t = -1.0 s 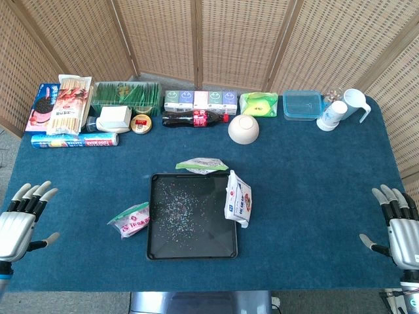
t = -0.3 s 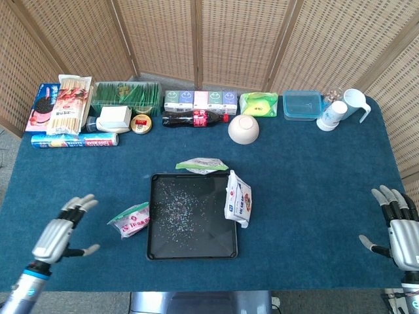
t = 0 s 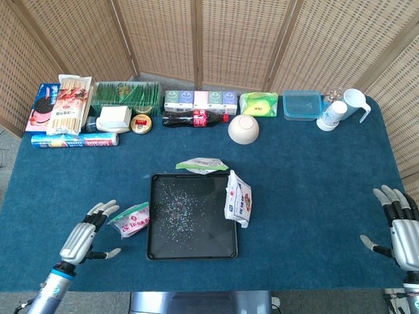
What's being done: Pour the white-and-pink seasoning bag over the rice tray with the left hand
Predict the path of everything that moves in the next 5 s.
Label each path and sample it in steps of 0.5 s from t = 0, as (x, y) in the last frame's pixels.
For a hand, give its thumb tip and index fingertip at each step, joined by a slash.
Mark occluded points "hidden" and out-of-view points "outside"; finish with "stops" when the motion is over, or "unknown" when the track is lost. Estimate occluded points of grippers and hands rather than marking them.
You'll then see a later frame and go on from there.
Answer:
white-and-pink seasoning bag: (131, 220) (132, 220) (133, 221) (132, 217) (130, 216) (129, 211) (137, 206) (148, 206) (149, 207) (147, 205) (146, 204)
left hand: (120, 249)/(119, 207) (129, 244)/(127, 203) (139, 237)/(137, 200) (138, 229)/(131, 206) (135, 228)/(132, 205) (126, 218)/(133, 201) (135, 205)/(149, 203) (145, 194)/(163, 210) (145, 191)/(166, 215) (144, 194)/(164, 216) (145, 194)/(162, 214)

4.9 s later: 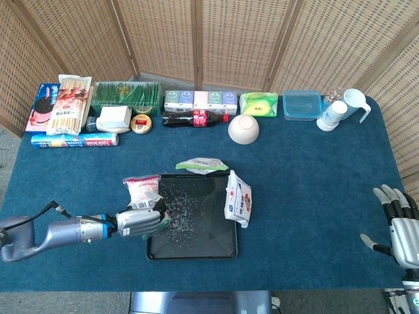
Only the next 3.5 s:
white-and-pink seasoning bag: (147, 205) (141, 201) (131, 198) (133, 200) (139, 206) (139, 209) stops
left hand: (146, 193)/(164, 216) (137, 202)/(150, 200) (132, 209)/(133, 189) (136, 210)/(133, 190) (141, 217)/(140, 193) (133, 225)/(140, 191) (114, 229)/(122, 187) (92, 227)/(96, 183)

